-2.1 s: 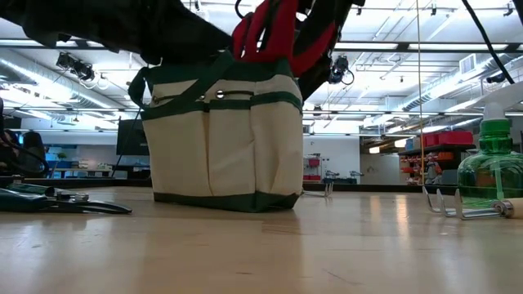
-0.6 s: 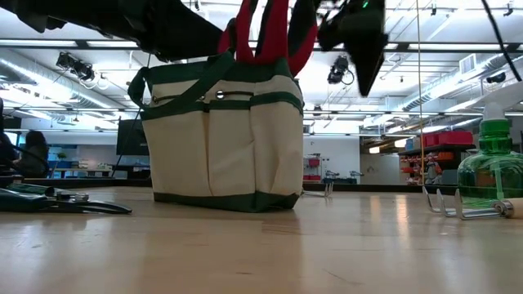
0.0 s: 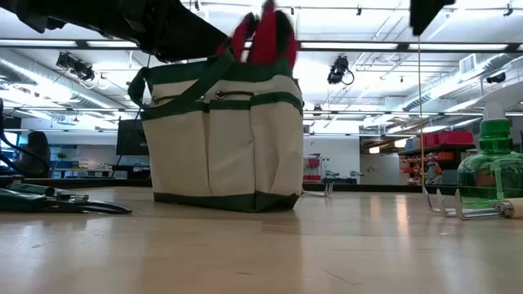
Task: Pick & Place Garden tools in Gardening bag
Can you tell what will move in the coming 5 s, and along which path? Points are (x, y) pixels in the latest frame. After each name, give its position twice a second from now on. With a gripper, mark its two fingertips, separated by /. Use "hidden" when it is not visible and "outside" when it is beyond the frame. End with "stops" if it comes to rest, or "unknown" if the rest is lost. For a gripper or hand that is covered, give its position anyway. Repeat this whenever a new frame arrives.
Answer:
red and black gloves: (256, 47) (199, 70) stops
green spray bottle: (497, 155) (497, 155) (497, 155) (497, 155) (497, 155) (497, 155) (497, 155) (497, 155) (497, 155) (496, 149) (496, 140)
robot's right gripper: (413, 30)/(416, 37) (468, 33)/(470, 40) (512, 28)/(515, 36) outside outside outside outside outside outside outside outside

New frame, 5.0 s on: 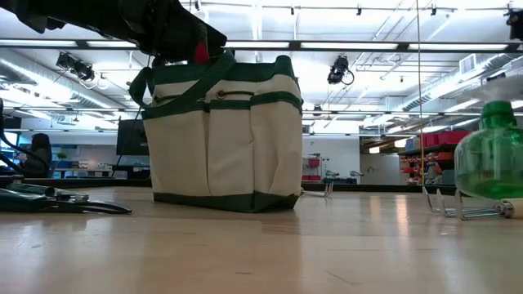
red and black gloves: (197, 70) (197, 70) (196, 71) (192, 72) (186, 73) (186, 74) (185, 75) (186, 77) (191, 83) hidden hidden
green spray bottle: (496, 140) (435, 84) (334, 14) (279, 3) (251, 13) (250, 33) (259, 50) (264, 58) (264, 68) (262, 74) (261, 77)
beige and green gardening bag: (223, 133) (223, 133) (223, 133) (223, 133) (223, 133) (224, 133) (226, 133) (229, 133) (235, 131) stops
robot's left gripper: (222, 52)/(225, 43) (222, 52)/(225, 43) (223, 52)/(225, 43) (215, 39)/(217, 30) (198, 40)/(201, 35) (197, 44)/(200, 40) stops
robot's right gripper: outside (473, 73)/(473, 74) (365, 5)/(365, 6) (323, 2)/(323, 3) (293, 18)/(294, 18) (283, 39)/(283, 40) (291, 58)/(291, 58) (295, 62)/(295, 62) (295, 73)/(295, 73) (290, 84)/(290, 84) (291, 86)/(291, 86)

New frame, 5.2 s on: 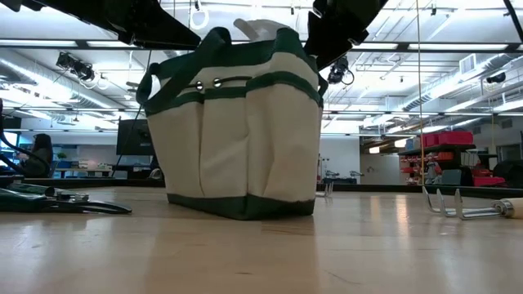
green spray bottle: (261, 78) (266, 76) (270, 74) (274, 73) stops
robot's right gripper: (291, 85)/(291, 85) (291, 82)/(291, 83) (291, 81)/(292, 84) (310, 59)/(309, 66) (343, 79)/(341, 84) (436, 88)/(429, 97) (521, 118)/(508, 122) outside outside/(513, 182) outside/(512, 183) outside/(521, 222)

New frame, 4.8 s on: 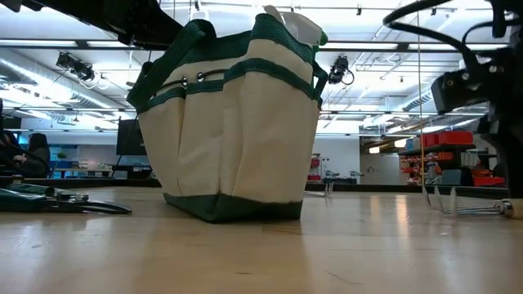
wooden-handled hand rake: (498, 207) (496, 207) (469, 187) (427, 125) (357, 49) (317, 12) hidden (254, 2) (246, 5) (239, 11) hidden
robot's right gripper: outside outside/(521, 227) (497, 204)/(493, 203) (418, 131)/(419, 132) (351, 55)/(352, 57) (307, 15)/(308, 18) (272, 7)/(274, 10) (249, 8)/(250, 12) (241, 11)/(242, 15) (235, 11)/(236, 16) (234, 8)/(235, 14)

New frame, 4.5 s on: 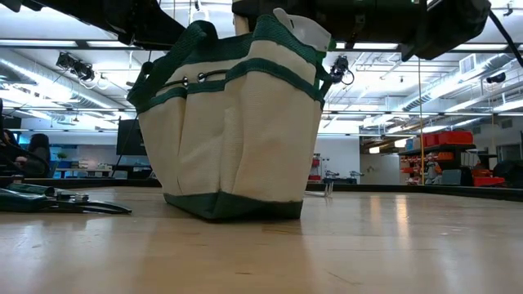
green spray bottle: (281, 74) (283, 78) (285, 81) stops
robot's right gripper: (235, 11)/(236, 16) (234, 8)/(235, 14) (234, 5)/(236, 16) (234, 3)/(236, 15) outside (275, 21)/(278, 30) (290, 74)/(294, 79) (296, 92)/(300, 97) (302, 109)/(306, 113) (292, 134)/(297, 136) (284, 152)/(289, 153)

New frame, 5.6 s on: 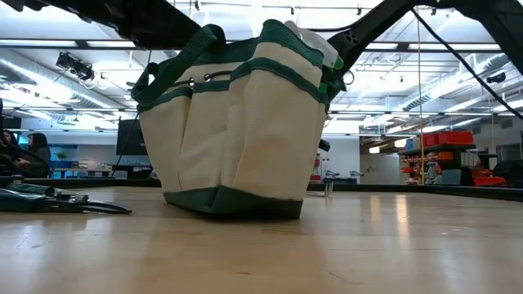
wooden-handled hand rake: (293, 191) (293, 189) (290, 188) (291, 187) (292, 187) (292, 179) (292, 168) hidden (247, 33) (239, 15) (233, 8)
robot's right gripper: (280, 174)/(286, 175) (281, 187)/(286, 187) (278, 188)/(283, 189) (282, 198)/(287, 198) (282, 199)/(287, 199) (284, 194)/(286, 194) (276, 149)/(278, 150) (250, 73)/(252, 75) (230, 25)/(232, 28) outside outside

